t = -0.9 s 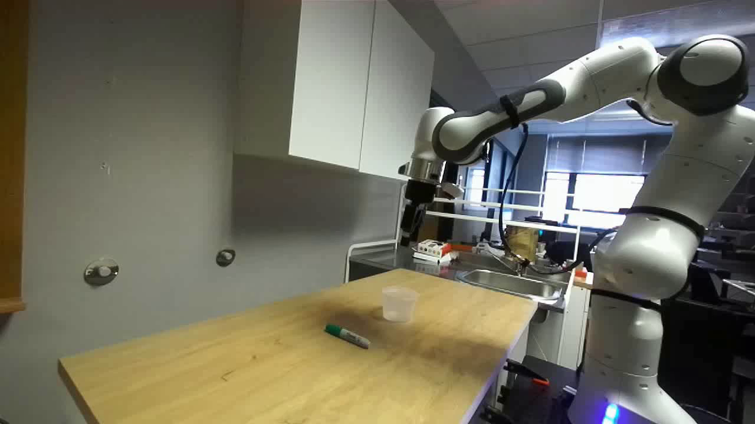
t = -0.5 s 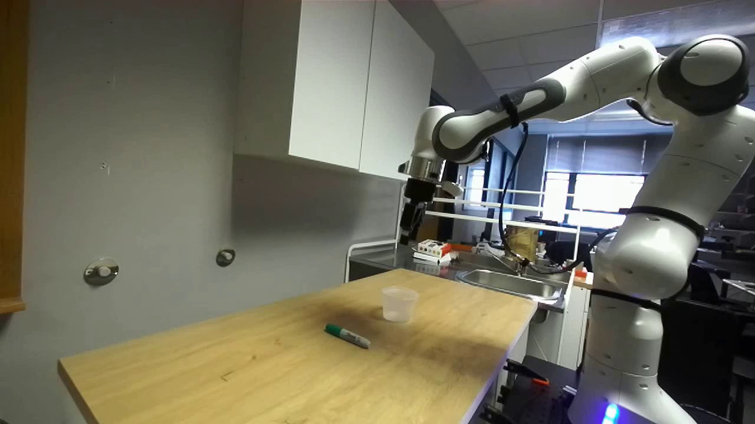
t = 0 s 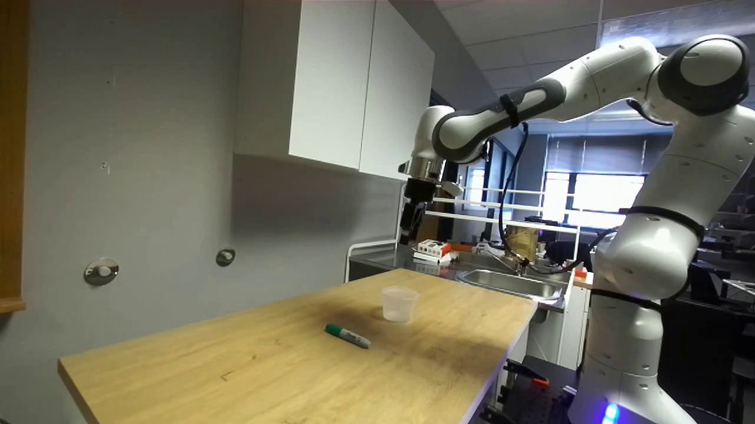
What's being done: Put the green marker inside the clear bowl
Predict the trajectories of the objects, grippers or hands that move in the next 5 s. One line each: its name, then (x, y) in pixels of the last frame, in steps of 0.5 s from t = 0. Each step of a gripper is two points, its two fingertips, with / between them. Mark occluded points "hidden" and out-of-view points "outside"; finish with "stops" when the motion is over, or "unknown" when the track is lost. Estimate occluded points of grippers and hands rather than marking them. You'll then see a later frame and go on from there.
green marker: (348, 336) (348, 336) (348, 336) (348, 336) (348, 336) (348, 336) (348, 336) (348, 336) (348, 336) (347, 324) (353, 280)
gripper: (412, 238)/(404, 243) (412, 239)/(404, 244) (405, 241)/(397, 246) (385, 245)/(374, 251) (362, 262)/(348, 268) (345, 283)/(330, 290) (348, 306)/(333, 316) (354, 321)/(339, 332) (352, 331)/(345, 337) (349, 329)/(346, 331) (354, 280)/(351, 282)

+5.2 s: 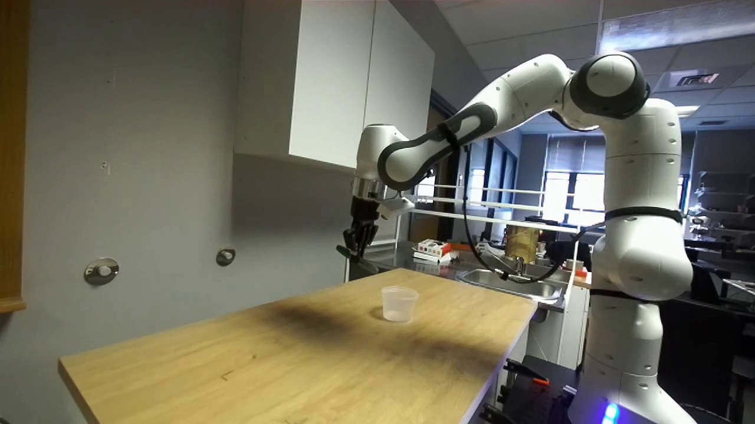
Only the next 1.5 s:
green marker: (356, 258) (377, 247) (392, 263) (393, 276)
gripper: (359, 259)/(355, 261) (378, 247)/(375, 249) (394, 264)/(390, 265) (393, 275)/(390, 276)

